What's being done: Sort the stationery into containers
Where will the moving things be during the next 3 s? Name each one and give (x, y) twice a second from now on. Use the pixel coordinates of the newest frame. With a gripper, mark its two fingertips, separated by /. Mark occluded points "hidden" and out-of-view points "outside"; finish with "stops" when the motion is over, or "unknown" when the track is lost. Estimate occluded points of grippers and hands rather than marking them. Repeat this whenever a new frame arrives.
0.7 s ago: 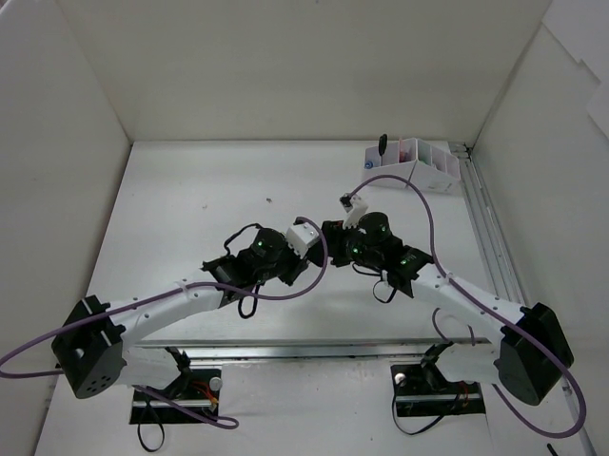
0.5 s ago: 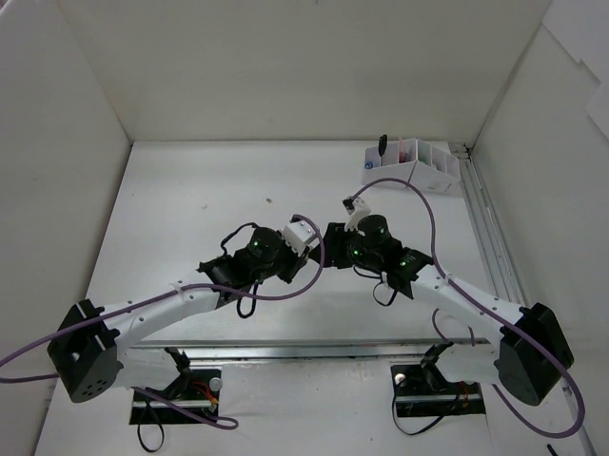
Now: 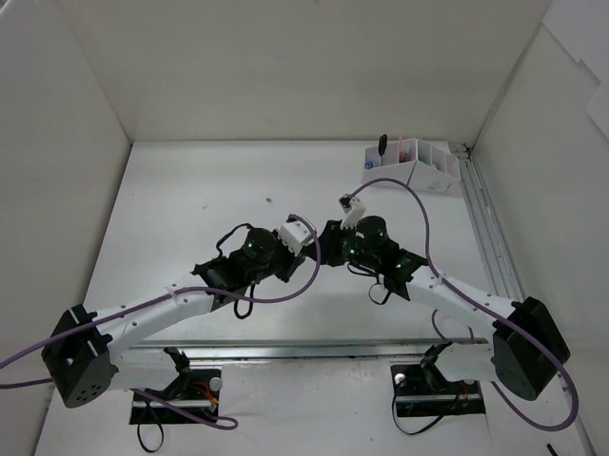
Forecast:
robot's left gripper: (302, 256)/(305, 258) (280, 239)/(307, 262) (221, 231)/(254, 239) (210, 230)/(242, 235) (212, 226)/(243, 230) (200, 231)/(233, 230) (188, 254)/(220, 247)
robot's right gripper: (304, 252)/(307, 251) (334, 230)/(335, 230) (435, 151)/(436, 151) (464, 151)/(465, 151) (452, 152)/(464, 156) (434, 163)/(465, 174) (405, 240)/(435, 251)

